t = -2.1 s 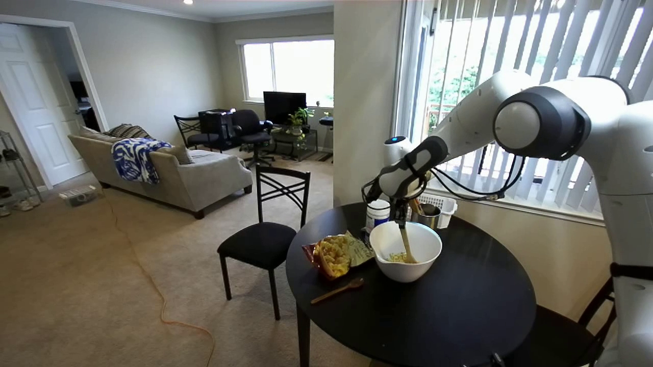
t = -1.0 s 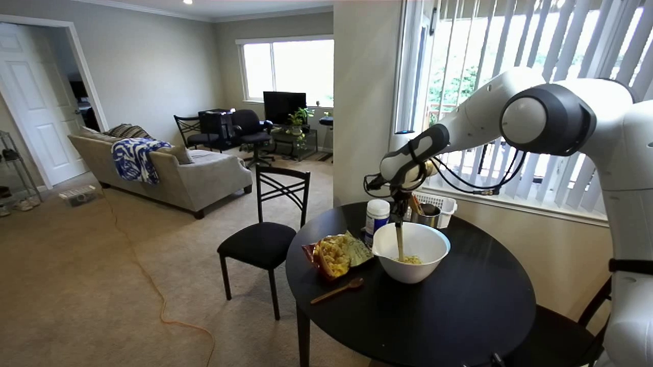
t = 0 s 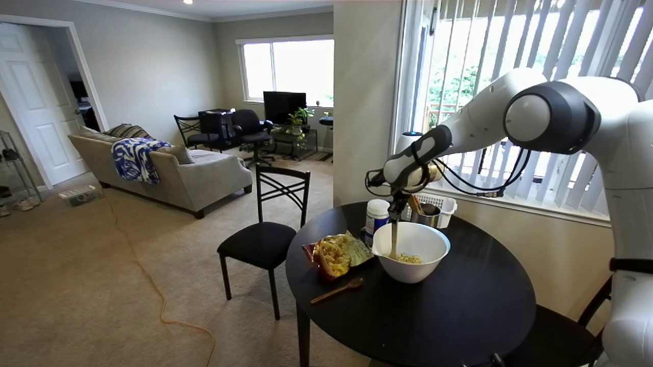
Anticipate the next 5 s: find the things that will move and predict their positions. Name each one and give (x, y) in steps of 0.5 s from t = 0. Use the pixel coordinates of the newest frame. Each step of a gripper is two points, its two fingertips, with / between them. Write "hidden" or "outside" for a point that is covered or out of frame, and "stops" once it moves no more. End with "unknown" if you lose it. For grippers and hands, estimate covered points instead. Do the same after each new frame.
light wooden spoon: (394, 240) (395, 239) (404, 239) (411, 240) (412, 242) (407, 241) (398, 240) (398, 239) (408, 237) stops
gripper: (394, 223)/(396, 221) (394, 221)/(396, 220) (400, 221)/(401, 220) (410, 221)/(411, 219) (408, 228)/(409, 226) (408, 228)/(408, 226) (400, 224)/(401, 223) (400, 222)/(401, 220) (408, 222)/(409, 220) (412, 224)/(412, 222) (410, 227)/(411, 225)

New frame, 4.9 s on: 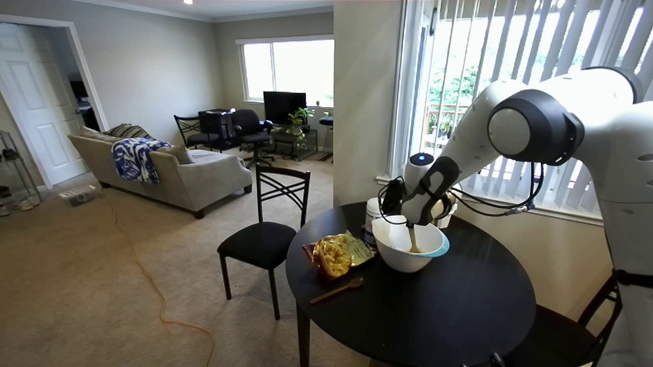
light wooden spoon: (413, 239) (410, 239) (407, 240) (404, 241) (403, 243) (402, 244) (399, 243) (397, 243) (395, 243) (398, 242) (409, 242)
white mixing bowl with chips: (409, 243) (410, 244) (411, 246) (412, 248) (413, 252) stops
gripper: (410, 227)/(411, 225) (409, 228)/(410, 226) (404, 227)/(404, 225) (403, 227)/(404, 226) (402, 229)/(402, 227) (402, 230)/(403, 228) (403, 230)/(403, 229) (396, 227)/(396, 226) (395, 226)/(396, 225) (396, 224)/(397, 222) (408, 222)/(409, 220)

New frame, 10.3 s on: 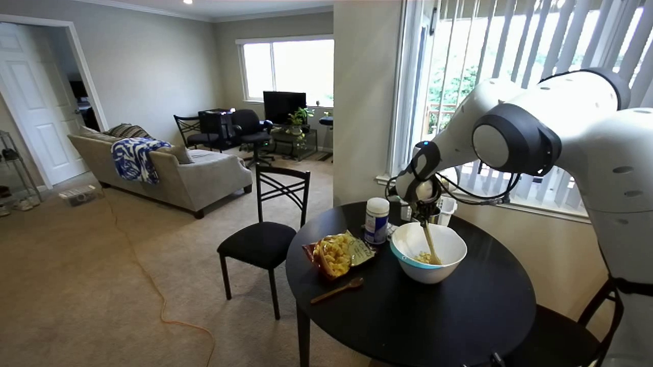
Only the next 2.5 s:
light wooden spoon: (431, 245) (425, 244) (420, 244) (415, 244) (408, 248) (408, 248)
gripper: (424, 226)/(425, 225) (412, 227)/(414, 226) (412, 226)/(414, 225) (411, 229)/(413, 227) (407, 240)/(416, 233) (407, 240)/(416, 232)

